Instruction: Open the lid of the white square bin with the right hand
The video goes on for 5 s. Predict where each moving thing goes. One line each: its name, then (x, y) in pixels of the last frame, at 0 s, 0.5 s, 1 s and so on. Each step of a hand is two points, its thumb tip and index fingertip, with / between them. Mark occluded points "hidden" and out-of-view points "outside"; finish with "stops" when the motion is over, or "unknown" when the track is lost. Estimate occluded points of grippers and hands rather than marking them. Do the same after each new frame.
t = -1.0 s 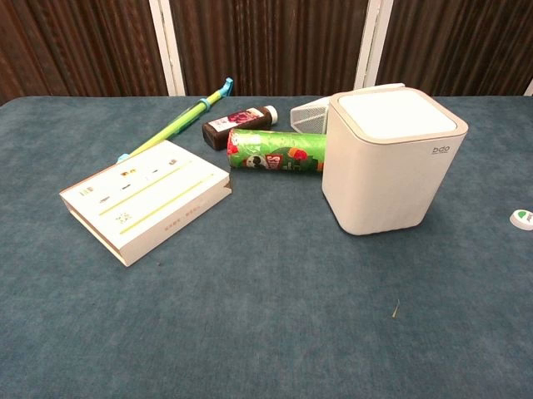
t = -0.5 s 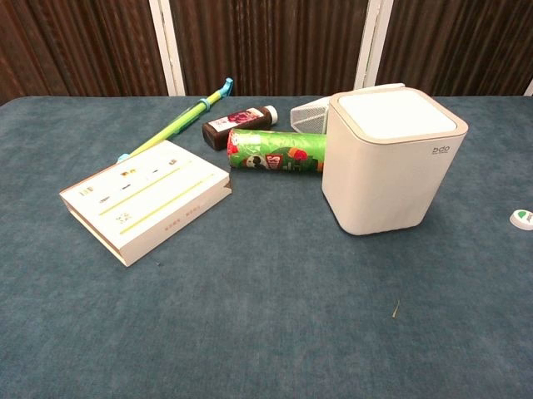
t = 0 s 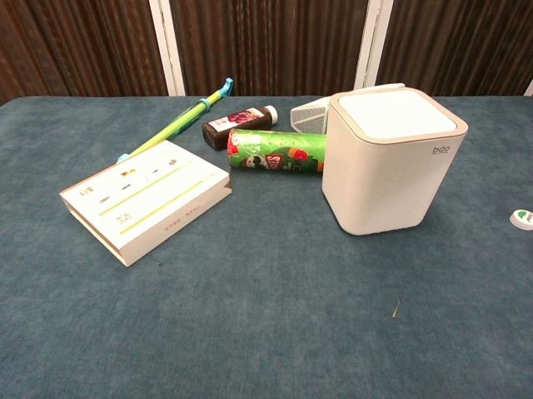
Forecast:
white square bin with hinged lid: (391, 158) (391, 158) (391, 158) (392, 157) (392, 152) (389, 134) stops
right robot hand: outside (477, 156)/(421, 121) (458, 162)/(407, 126) (455, 163)/(405, 126) (467, 152)/(426, 117) (508, 96)/(505, 75) outside outside outside outside (531, 230)/(530, 205)

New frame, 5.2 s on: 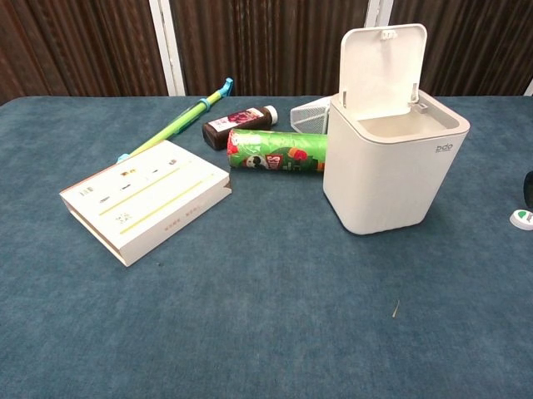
white and green bottle cap: (523, 219) (523, 220) (523, 221) (526, 220) (529, 219) (520, 151) (501, 114) (455, 103) hidden hidden hidden
right robot hand: (531, 230)/(530, 205) (531, 232)/(525, 209) (531, 233)/(522, 209) (531, 232)/(522, 209) (531, 230)/(524, 209) (523, 167)/(516, 136) (504, 132)/(497, 98) (459, 120)/(451, 86) (432, 120)/(410, 71) (475, 141)/(432, 60) outside

